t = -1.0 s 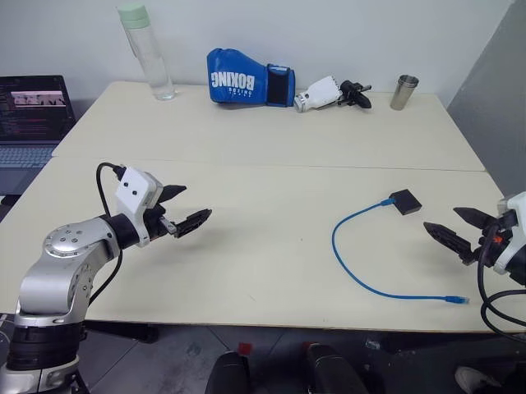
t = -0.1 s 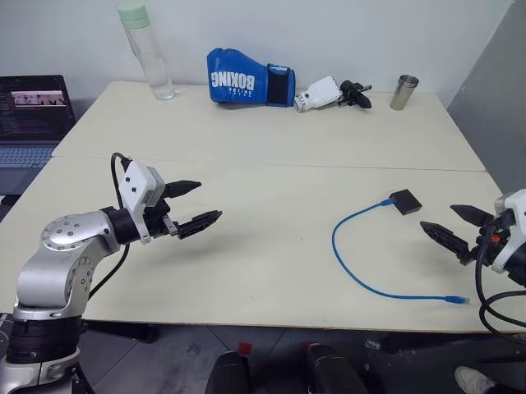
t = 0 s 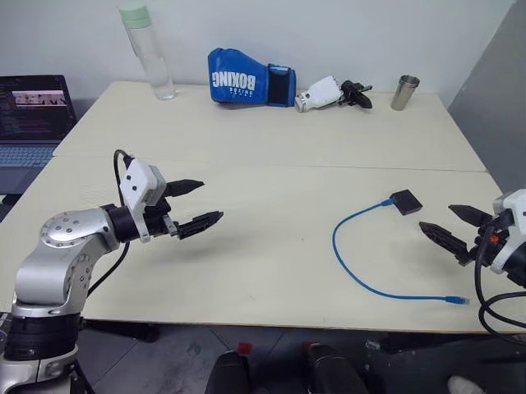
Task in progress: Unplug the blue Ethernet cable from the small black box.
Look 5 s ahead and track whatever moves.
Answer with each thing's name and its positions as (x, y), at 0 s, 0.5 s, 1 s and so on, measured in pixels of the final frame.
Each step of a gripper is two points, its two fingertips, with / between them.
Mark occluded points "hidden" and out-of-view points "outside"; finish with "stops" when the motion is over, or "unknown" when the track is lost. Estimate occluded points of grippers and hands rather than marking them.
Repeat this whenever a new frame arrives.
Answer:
small black box: (405, 202) (405, 202) (405, 202) (398, 198) (378, 189) (348, 178) (273, 172) (246, 189) (242, 191) (242, 191) (238, 188)
blue Ethernet cable: (383, 264) (383, 264) (383, 264) (382, 266) (379, 269) (375, 271) (367, 265) (360, 256) (358, 254) stops
left gripper: (205, 183)/(224, 213) (247, 181)/(257, 220) (259, 182)/(266, 222) (257, 179)/(265, 219) (256, 176)/(265, 216) (251, 171)/(262, 209) (225, 171)/(239, 195) (237, 175)/(246, 197) (243, 183)/(248, 199) (249, 191)/(253, 199) (247, 189)/(251, 197)
right gripper: (418, 222)/(448, 206) (383, 209)/(415, 197) (358, 193)/(394, 196) (357, 194)/(386, 205) (356, 194)/(373, 200) (343, 193)/(348, 194) (290, 186)/(292, 180) (270, 195)/(269, 187) (267, 197)/(265, 189) (266, 198)/(265, 190) (273, 222)/(272, 197)

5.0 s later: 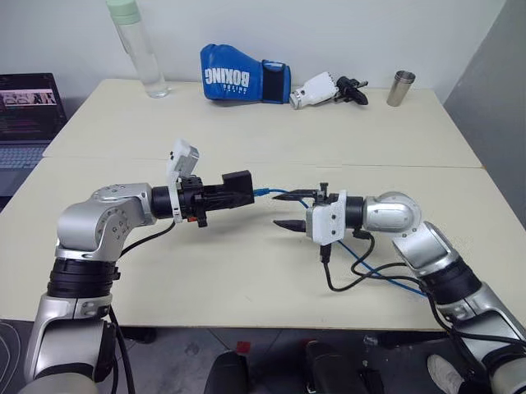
small black box: (238, 188) (251, 199) (261, 203) (261, 205) (261, 207) (258, 211) (247, 206) (242, 194) (228, 178) (215, 176) (213, 181)
blue Ethernet cable: (355, 253) (381, 268) (394, 273) (393, 274) (393, 275) (400, 279) (434, 289) (422, 304) (396, 320) stops
left gripper: (247, 189)/(251, 197) (256, 197)/(257, 212) (266, 201)/(269, 217) (266, 203)/(268, 219) (265, 205)/(268, 221) (262, 208)/(264, 224) (252, 204)/(254, 219) (248, 192)/(252, 205) (232, 175)/(239, 186) (215, 172)/(226, 181) (207, 175)/(231, 182)
right gripper: (273, 222)/(272, 197) (282, 218)/(284, 197) (274, 218)/(277, 196) (273, 222)/(277, 205) (273, 222)/(276, 210) (286, 225)/(289, 216) (332, 225)/(336, 217) (324, 229)/(329, 209) (298, 223)/(306, 191) (270, 208)/(281, 175) (273, 207)/(284, 175)

